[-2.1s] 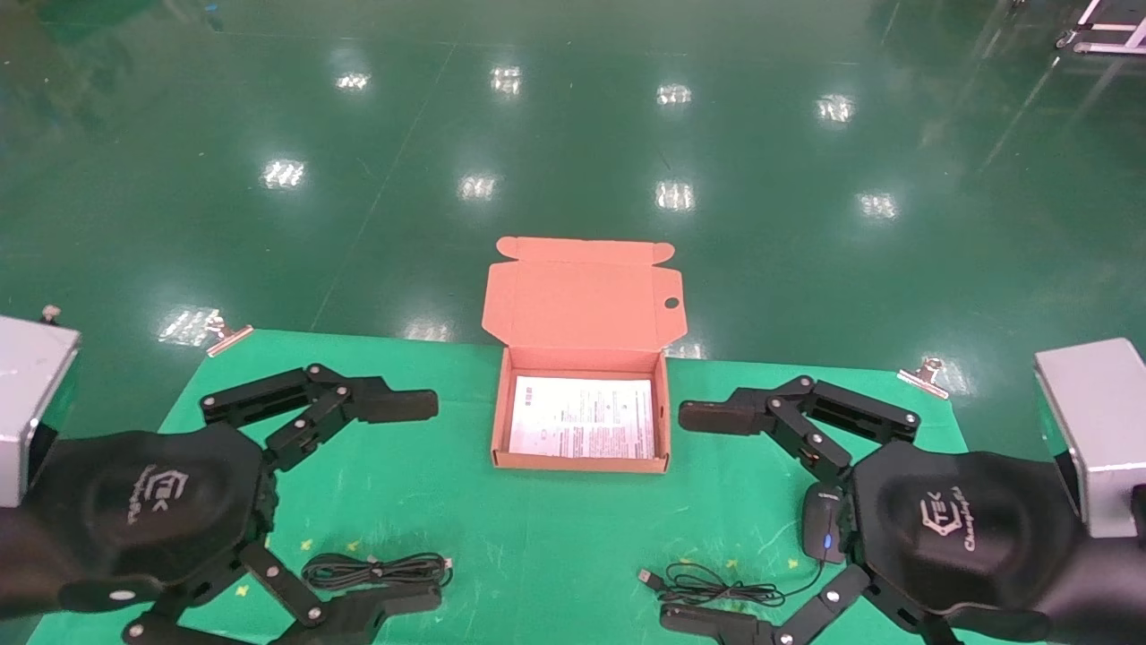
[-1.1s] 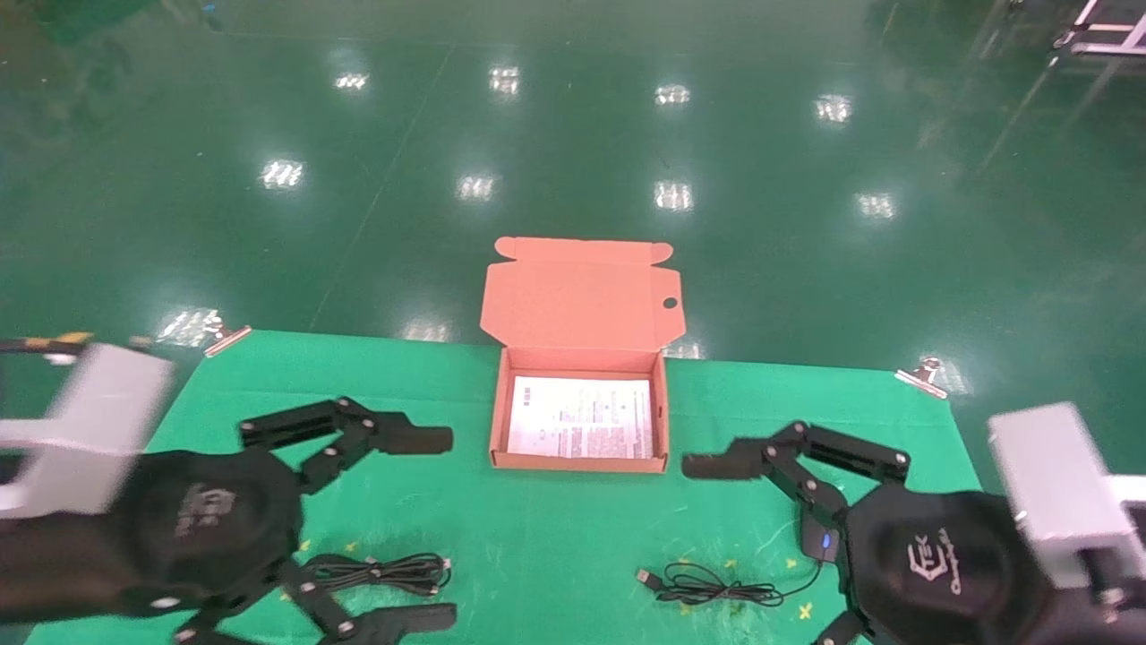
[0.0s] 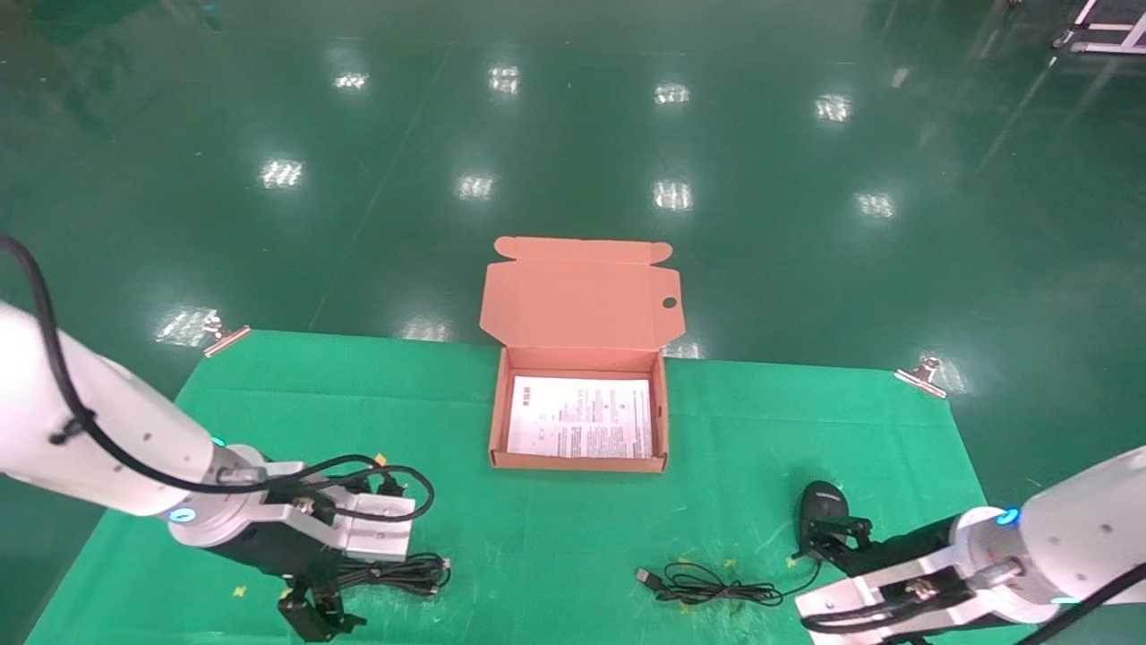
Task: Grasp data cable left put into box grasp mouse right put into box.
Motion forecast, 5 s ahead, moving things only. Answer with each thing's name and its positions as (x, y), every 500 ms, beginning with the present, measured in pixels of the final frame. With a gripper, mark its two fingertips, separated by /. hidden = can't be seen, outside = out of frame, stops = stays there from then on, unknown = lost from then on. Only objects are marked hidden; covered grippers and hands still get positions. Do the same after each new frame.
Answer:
black coiled data cable: (376, 572) (376, 572) (376, 572) (376, 572) (376, 572) (377, 573) (376, 517) (372, 423) (392, 295) (403, 212) (379, 214)
black wired mouse: (824, 521) (824, 521) (824, 521) (824, 521) (824, 521) (824, 521) (814, 492) (797, 443) (712, 322) (608, 249) (585, 293)
robot's left gripper: (362, 633)/(384, 550) (369, 628)/(380, 552) (375, 627)/(380, 556) (369, 614)/(374, 545) (366, 611)/(371, 546) (370, 603)/(374, 557) (372, 587)/(374, 567) (365, 476)/(366, 467) (382, 315)/(381, 306) (392, 230)/(390, 221) (367, 237)/(365, 228)
robot's right gripper: outside/(799, 584) outside/(769, 572) (758, 642)/(744, 565) (751, 636)/(737, 562) (749, 632)/(736, 562) (745, 621)/(736, 574) (739, 597)/(736, 579) (755, 446)/(755, 440) (692, 233)/(693, 227) (594, 144)/(595, 138) (572, 195)/(573, 189)

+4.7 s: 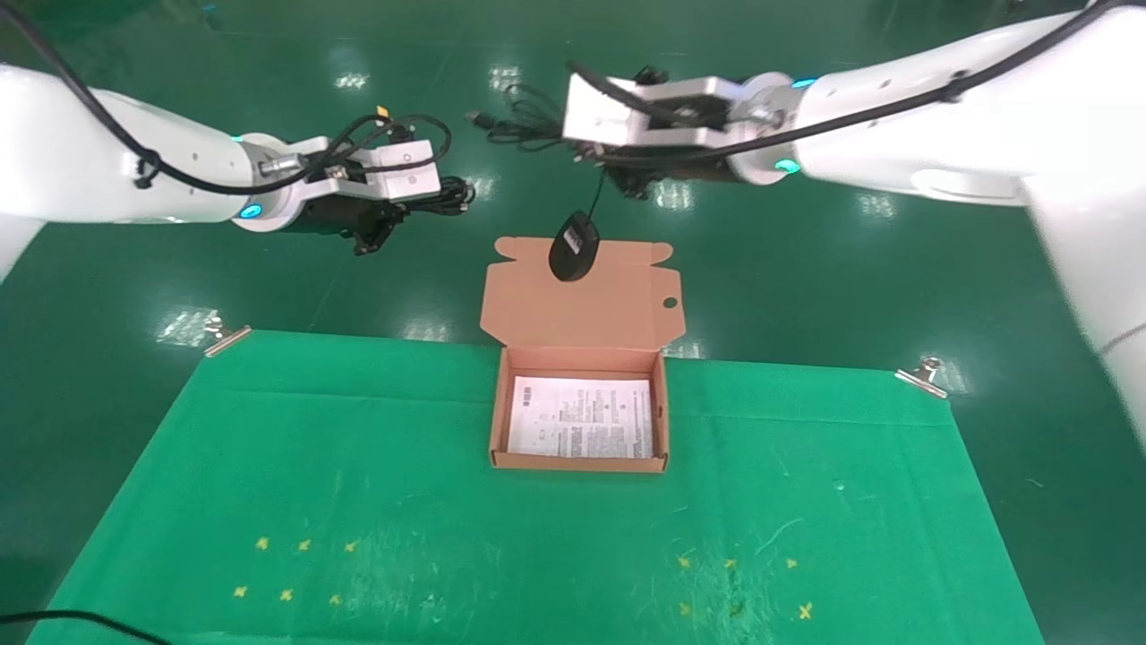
black coiled data cable: (401, 197) (364, 226) (317, 237) (317, 238) (320, 241) (402, 282) (495, 333) (585, 385) stops
black wired mouse: (573, 245) (593, 324) (561, 387) (549, 418) (545, 422) (554, 431) (558, 434) stops
robot's left gripper: (388, 225)/(386, 216) (339, 249)/(337, 240) (297, 260)/(295, 250) (296, 260)/(294, 251) (304, 264)/(302, 254) (387, 302)/(386, 294) (506, 351)/(506, 342) (559, 385)/(560, 377) (562, 390)/(564, 379) (546, 332)/(548, 303) (527, 343)/(522, 288)
robot's right gripper: (581, 153)/(581, 146) (565, 233)/(565, 227) (529, 303)/(530, 298) (559, 357)/(561, 353) (576, 365)/(577, 360) (604, 360)/(609, 346) (688, 357)/(703, 319) (732, 387)/(754, 329) (738, 391)/(763, 327) (752, 329)/(780, 262) (747, 336)/(778, 267)

